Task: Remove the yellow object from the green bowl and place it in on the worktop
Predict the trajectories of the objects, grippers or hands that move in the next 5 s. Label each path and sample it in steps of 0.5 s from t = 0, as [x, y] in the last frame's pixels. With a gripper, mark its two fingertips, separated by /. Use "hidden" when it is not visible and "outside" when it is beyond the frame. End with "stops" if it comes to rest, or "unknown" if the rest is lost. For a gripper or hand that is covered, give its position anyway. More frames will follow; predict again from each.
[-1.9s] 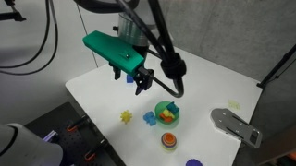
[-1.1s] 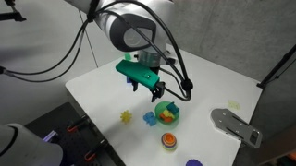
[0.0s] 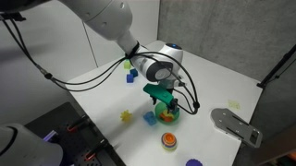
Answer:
green bowl: [167, 113] [167, 113] [168, 113] [171, 113] [171, 112] stops
teal toy animal: [173, 108] [173, 108] [174, 108] [177, 108] [178, 111] [178, 110] stops
gripper: [168, 113]/[155, 105] [173, 112]/[160, 105] [176, 111]/[164, 106] [175, 111]/[169, 109] [172, 109]/[172, 109] [173, 107]/[169, 106] [177, 112]/[166, 108] [174, 118]/[161, 112] [176, 120]/[163, 113] [173, 121]/[166, 117] [171, 118]/[169, 117]

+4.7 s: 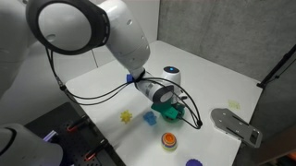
yellow toy animal: [173, 113] [173, 113] [174, 112] [174, 111] [174, 108] [173, 105] [169, 101] [157, 97] [150, 103] [145, 111] [139, 113]
gripper: [172, 120]/[167, 118] [172, 117]/[167, 115] [178, 114]/[166, 109] [177, 115]/[167, 111] [176, 115]/[171, 113] [178, 108]/[172, 106] [170, 100]/[165, 98] [157, 97]/[152, 94] [151, 104]/[146, 101] [147, 110]/[142, 107] [150, 112]/[139, 103]

